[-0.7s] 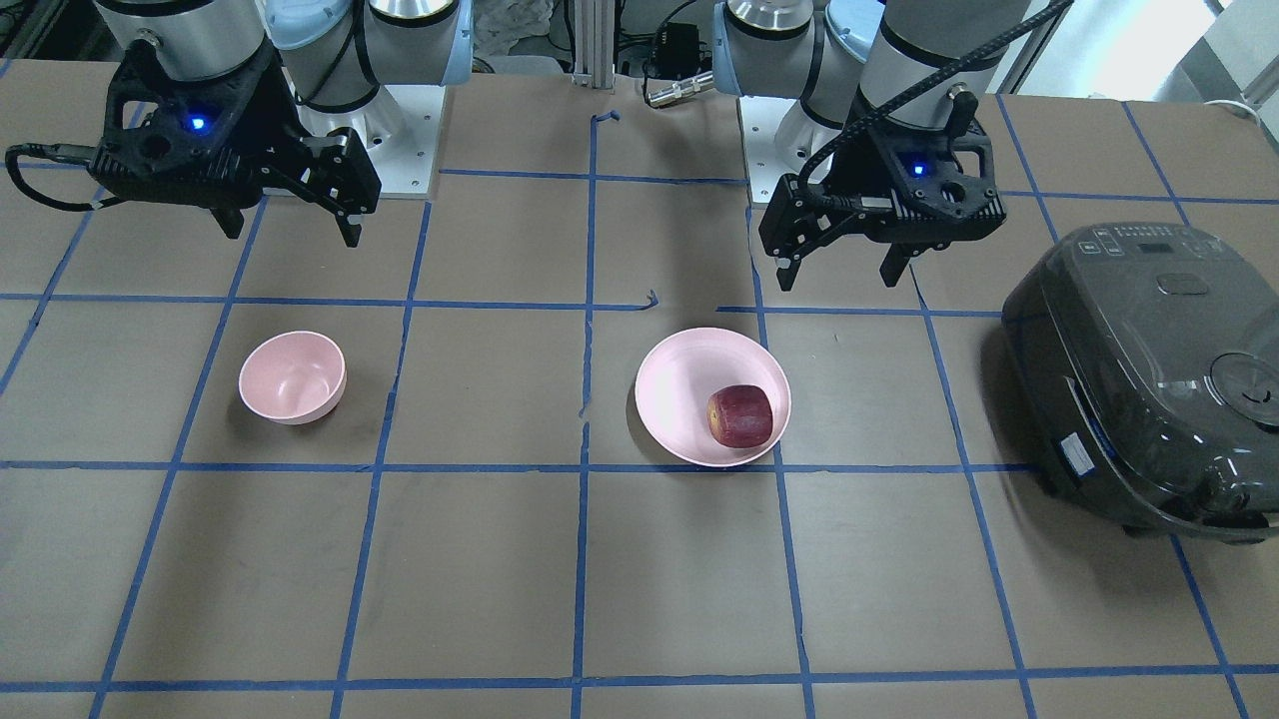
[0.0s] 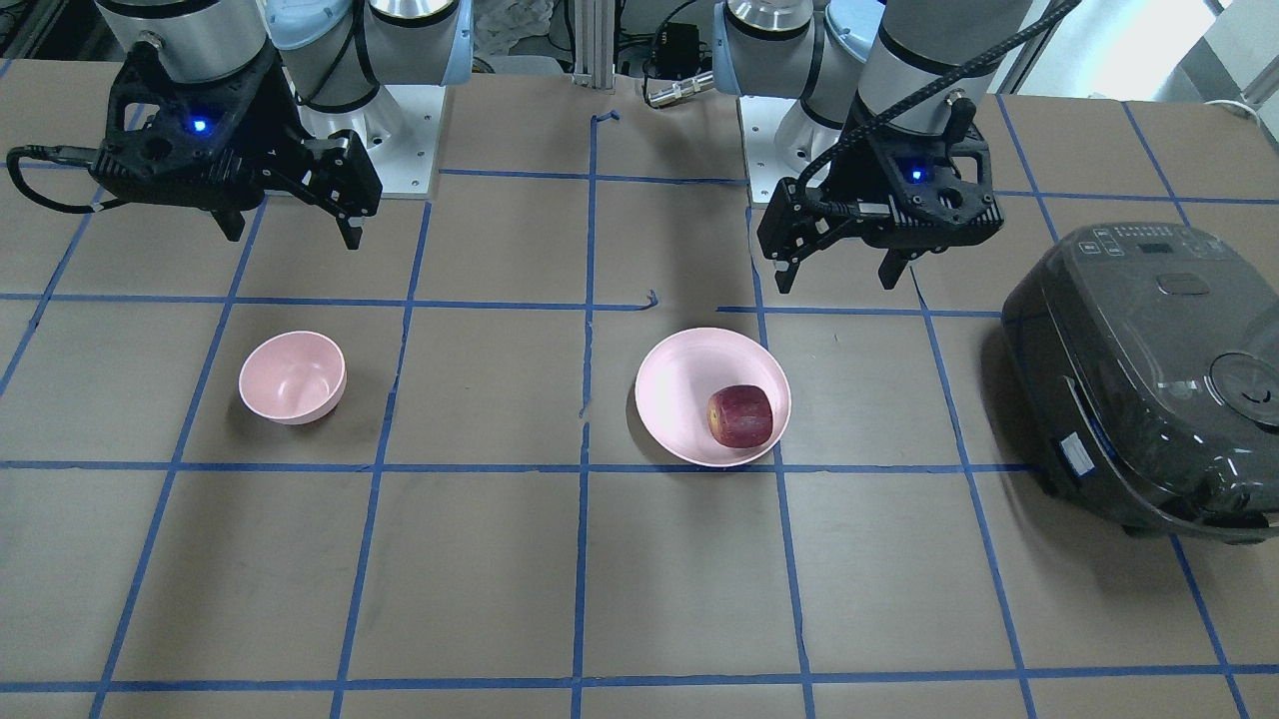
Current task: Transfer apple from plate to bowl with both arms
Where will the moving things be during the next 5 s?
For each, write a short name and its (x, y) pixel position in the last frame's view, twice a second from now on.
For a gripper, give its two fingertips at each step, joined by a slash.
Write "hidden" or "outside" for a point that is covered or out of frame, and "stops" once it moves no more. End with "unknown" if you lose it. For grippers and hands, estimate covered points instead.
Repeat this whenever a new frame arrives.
dark red apple: (739, 415) (739, 415) (739, 415) (739, 415) (739, 415) (739, 415) (739, 415) (739, 415) (737, 415) (713, 407) (688, 399)
small pink bowl: (292, 377) (292, 377) (292, 377) (292, 377) (292, 377) (292, 377) (292, 377) (292, 377) (298, 378) (363, 384) (428, 391)
robot's left gripper: (880, 283)/(787, 288) (878, 284)/(785, 289) (877, 286)/(784, 292) (877, 287)/(784, 293) (875, 290)/(783, 295) (848, 354)/(764, 363) (791, 417)/(720, 428) (774, 417)/(708, 427) (766, 414)/(708, 423) (755, 414)/(707, 418) (717, 401)/(666, 403)
robot's right gripper: (352, 241)/(244, 233) (343, 244)/(235, 237) (349, 248)/(243, 240) (326, 254)/(220, 247) (171, 256)/(57, 260) (132, 256)/(20, 263) (228, 356)/(143, 362) (285, 386)/(214, 391) (264, 393)/(243, 394) (265, 398)/(261, 399) (388, 398)/(384, 397)

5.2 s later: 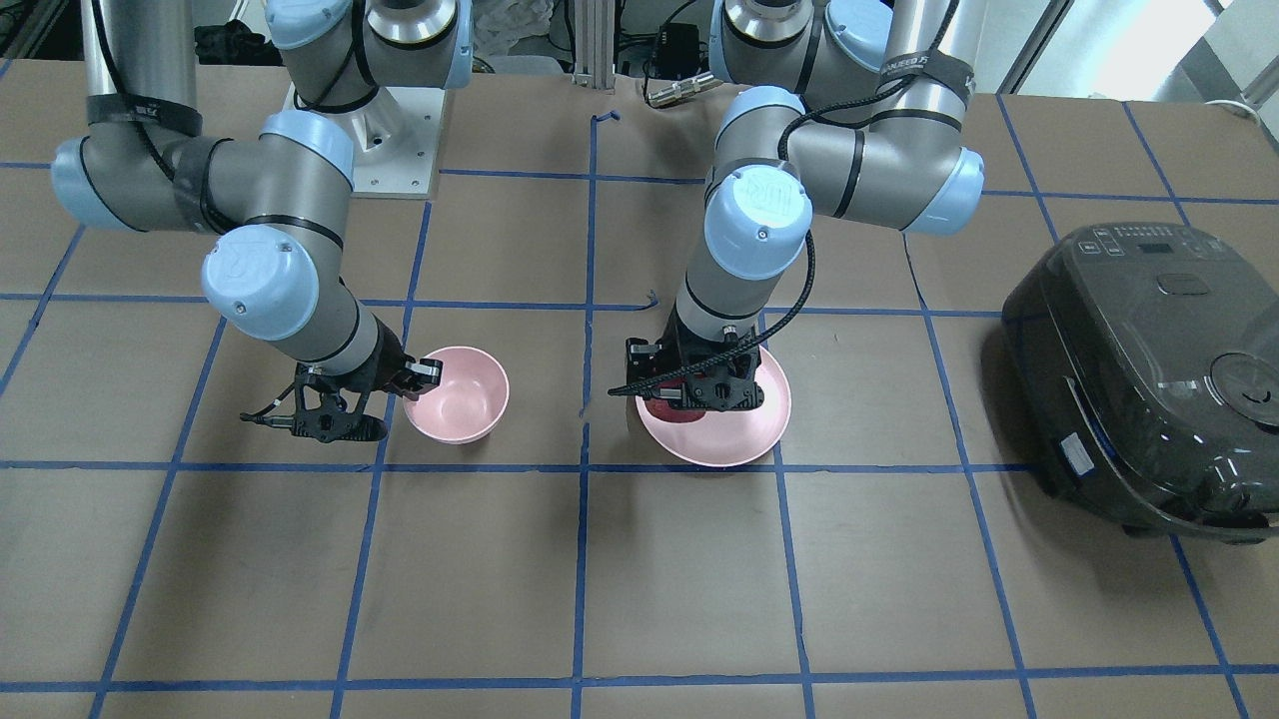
dark red apple: (677, 395) (664, 393) (635, 390) (570, 385) (505, 381) (478, 391) (468, 401) stops
robot's left gripper: (702, 394)/(650, 395) (686, 388)/(635, 389) (674, 392)/(622, 393) (626, 382)/(573, 382) (538, 374)/(483, 373) (490, 395)/(437, 396) (501, 396)/(435, 398) (562, 399)/(484, 396) (763, 378)/(681, 376) (889, 284)/(795, 285) (902, 250)/(806, 250)
robot's right gripper: (415, 392)/(412, 391) (432, 385)/(428, 385) (444, 389)/(401, 387) (383, 397)/(303, 397) (351, 298)/(247, 301) (322, 224)/(204, 226) (322, 257)/(206, 253) (329, 283)/(218, 274) stops

